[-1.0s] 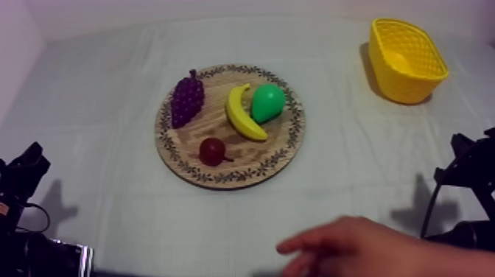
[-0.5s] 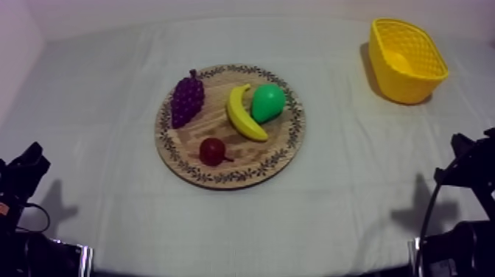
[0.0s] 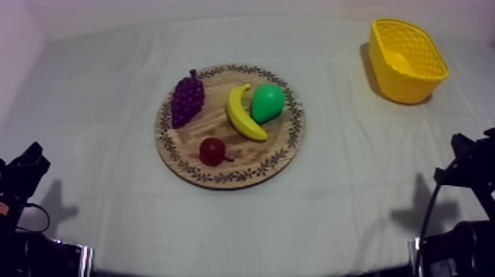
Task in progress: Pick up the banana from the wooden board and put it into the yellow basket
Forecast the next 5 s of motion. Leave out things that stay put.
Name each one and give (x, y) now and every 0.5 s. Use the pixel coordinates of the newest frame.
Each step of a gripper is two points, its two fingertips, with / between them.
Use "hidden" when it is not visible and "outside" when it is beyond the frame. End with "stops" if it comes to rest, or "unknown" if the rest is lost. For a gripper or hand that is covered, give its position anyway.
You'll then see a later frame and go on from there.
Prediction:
robot's right gripper: (456, 138)/(456, 138) (457, 140)/(457, 139) (457, 120)/(458, 120) (424, 30)/(426, 31) outside (262, 45)/(264, 45) (222, 113)/(262, 94) (226, 106)/(262, 85) (221, 113)/(255, 96) (222, 109)/(251, 96) (226, 123)/(243, 113)

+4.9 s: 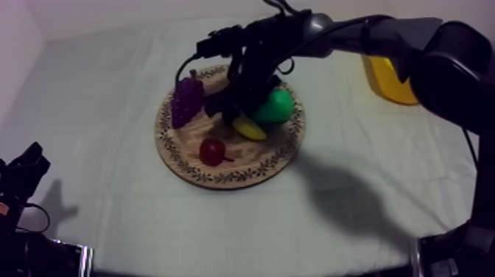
yellow toy banana: (241, 115) (241, 90) (288, 30) (371, 16) (411, 35) (407, 50) (405, 58) stops
green toy pear: (274, 106) (260, 100) (268, 103) (265, 101) (263, 100) (265, 101) stops
robot's right gripper: (226, 121)/(246, 109) (223, 105)/(237, 96) (270, 23)/(285, 18) (360, 12)/(373, 11) (402, 29)/(414, 30) (403, 41)/(416, 43) (409, 37)/(420, 38) (442, 34)/(446, 35) (460, 95)/(460, 95) (456, 145)/(457, 145) (458, 140)/(458, 140)

